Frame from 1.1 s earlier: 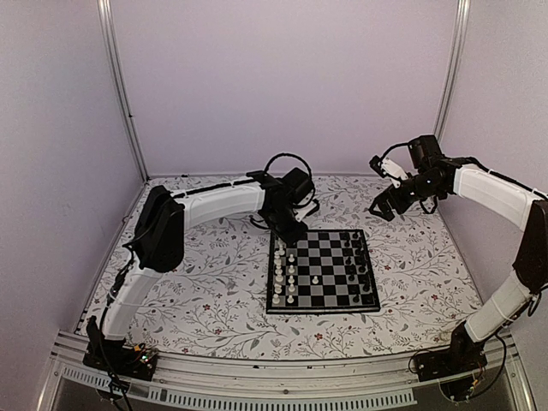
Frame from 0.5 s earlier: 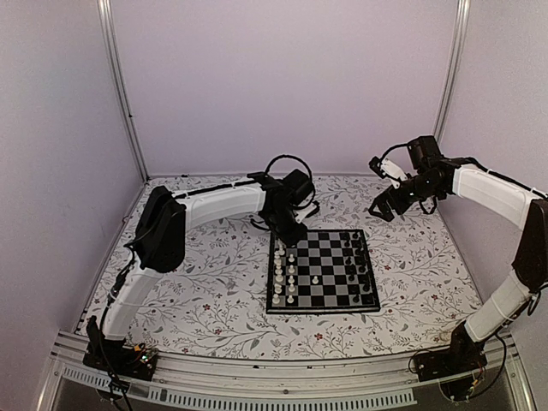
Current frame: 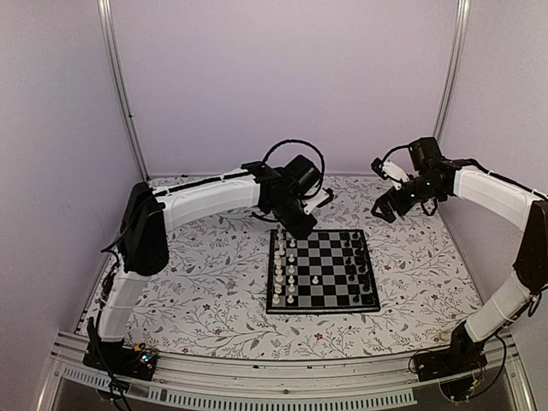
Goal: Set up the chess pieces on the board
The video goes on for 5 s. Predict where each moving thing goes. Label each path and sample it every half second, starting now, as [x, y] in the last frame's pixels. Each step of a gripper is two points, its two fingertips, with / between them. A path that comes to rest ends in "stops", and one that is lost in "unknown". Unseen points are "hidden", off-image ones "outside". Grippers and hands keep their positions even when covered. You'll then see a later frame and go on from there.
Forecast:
white chess pawn: [315, 280] [315, 280] hidden hidden hidden hidden hidden hidden hidden [291, 251] [291, 251]
robot's left gripper: [303, 228]/[309, 235] [313, 259]/[318, 268] [313, 274]/[318, 283] [317, 276]/[319, 280] [316, 267]/[316, 269] [291, 233]/[292, 235] [294, 236]/[295, 238] [293, 246]/[294, 247] [293, 244]/[296, 247] [294, 224]/[298, 229] [239, 142]/[259, 155]
robot's right gripper: [373, 212]/[394, 195] [396, 218]/[418, 209] [394, 213]/[413, 199] [392, 216]/[410, 202] [392, 216]/[409, 202] [392, 217]/[409, 203] [391, 218]/[408, 205] [390, 219]/[408, 205] [390, 220]/[407, 206] [393, 205]/[411, 192] [408, 141]/[435, 138]

